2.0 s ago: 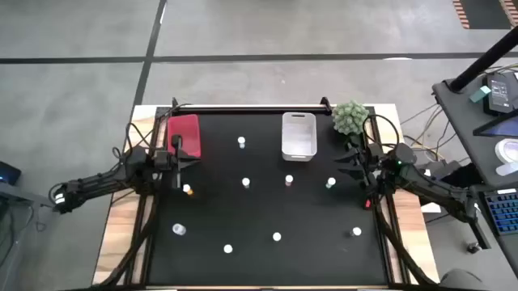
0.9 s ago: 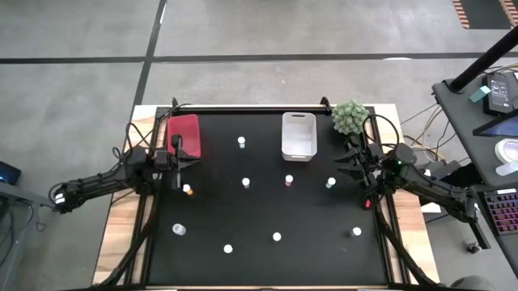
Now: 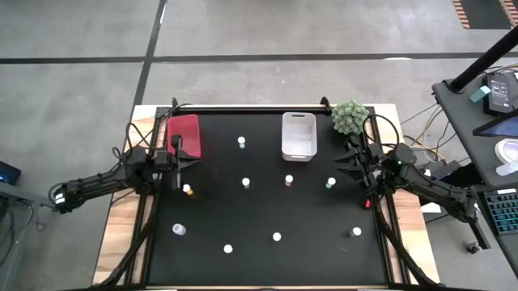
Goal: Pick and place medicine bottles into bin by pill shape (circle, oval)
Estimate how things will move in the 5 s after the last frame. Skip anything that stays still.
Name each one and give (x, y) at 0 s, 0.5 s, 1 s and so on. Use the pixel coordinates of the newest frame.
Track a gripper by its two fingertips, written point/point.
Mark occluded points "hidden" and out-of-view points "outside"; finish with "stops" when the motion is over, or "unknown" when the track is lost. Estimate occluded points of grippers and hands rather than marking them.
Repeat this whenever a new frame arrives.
left gripper: (201, 159)/(201, 161) (201, 159)/(201, 161) (201, 159)/(201, 161) (201, 159)/(201, 161) (200, 159)/(200, 160) (198, 156)/(198, 158) (190, 149)/(190, 151) (192, 137)/(192, 138) (199, 138)/(199, 139) (194, 141)/(194, 142) (178, 142)/(178, 144)
right gripper: (333, 160)/(338, 170) (333, 160)/(338, 170) (333, 160)/(338, 170) (333, 160)/(338, 170) (333, 158)/(336, 167) (334, 151)/(335, 157) (338, 142)/(338, 144) (348, 123)/(347, 129) (331, 107)/(328, 114) (296, 103)/(294, 112) (262, 124)/(261, 133)

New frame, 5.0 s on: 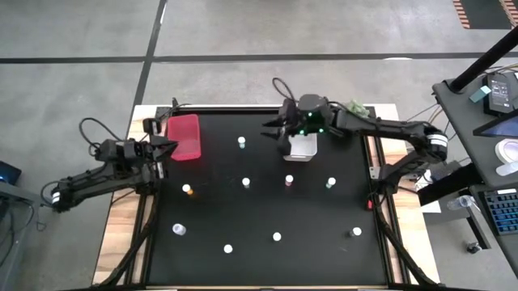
right gripper: (262, 124)/(261, 133) (246, 145)/(246, 154) (250, 162)/(253, 171) (246, 171)/(250, 180) (242, 178)/(245, 188) stops

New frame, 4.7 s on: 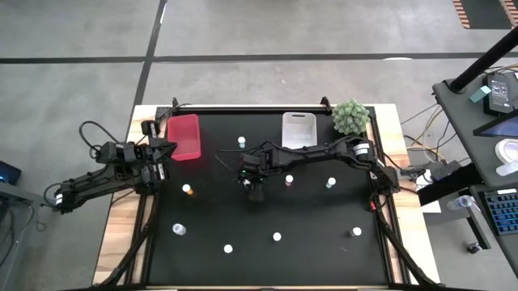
pale teal medicine bottle with white cap: (246, 184) (246, 184) (246, 184) (246, 184) (246, 184) (246, 184) (246, 184) (246, 184) (263, 150) (274, 129) hidden
right gripper: (244, 179)/(247, 188) (242, 179)/(246, 187) (241, 178)/(244, 187) (241, 177)/(244, 187) (242, 178)/(245, 187) (244, 180)/(247, 188) (244, 182)/(246, 188) (244, 182)/(246, 188) (262, 148)/(263, 154) (276, 127)/(277, 133) (286, 126)/(286, 132)

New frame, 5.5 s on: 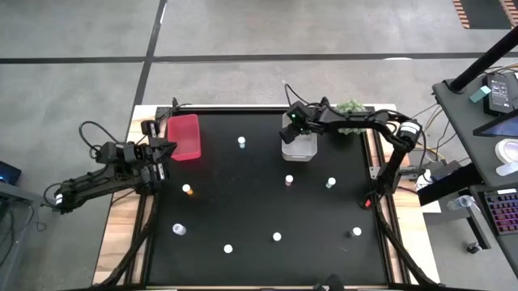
left gripper: (177, 144)/(177, 145) (177, 144)/(177, 145) (177, 144)/(177, 145) (177, 144)/(177, 145) (177, 144)/(177, 145) (177, 144)/(177, 145) (177, 144)/(177, 145) (193, 143)/(193, 145) (208, 142)/(208, 144) (216, 147)/(215, 150) (197, 172)/(193, 179)
right gripper: (296, 125)/(295, 131) (295, 124)/(293, 129) (295, 123)/(293, 129) (292, 124)/(291, 129) (295, 121)/(291, 131) (290, 127)/(288, 136) (285, 132)/(284, 141) (290, 137)/(290, 143) (296, 142)/(296, 145) (300, 145)/(300, 147) (300, 145)/(300, 147)

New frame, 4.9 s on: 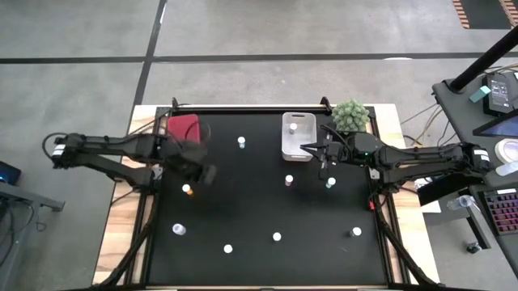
left gripper: (199, 171)/(196, 177) (186, 180)/(181, 189) (188, 183)/(182, 192) (189, 185)/(184, 194) (191, 187)/(187, 195) (190, 188)/(188, 194) (196, 179)/(193, 184) (190, 149)/(190, 153) (183, 118)/(187, 123) stops

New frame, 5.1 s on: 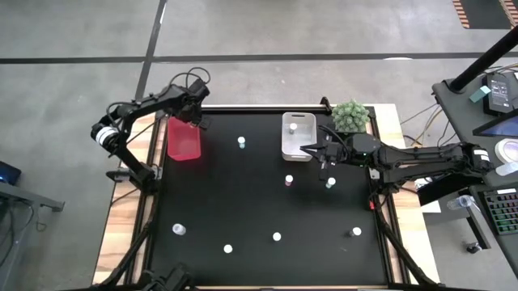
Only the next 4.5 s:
left gripper: (186, 119)/(190, 123) (185, 119)/(191, 124) (185, 119)/(192, 126) (187, 117)/(194, 124) (200, 124)/(206, 132) (221, 138)/(223, 147) (219, 158)/(218, 167) (211, 179)/(208, 189) (203, 201)/(197, 210) (187, 221)/(179, 227)

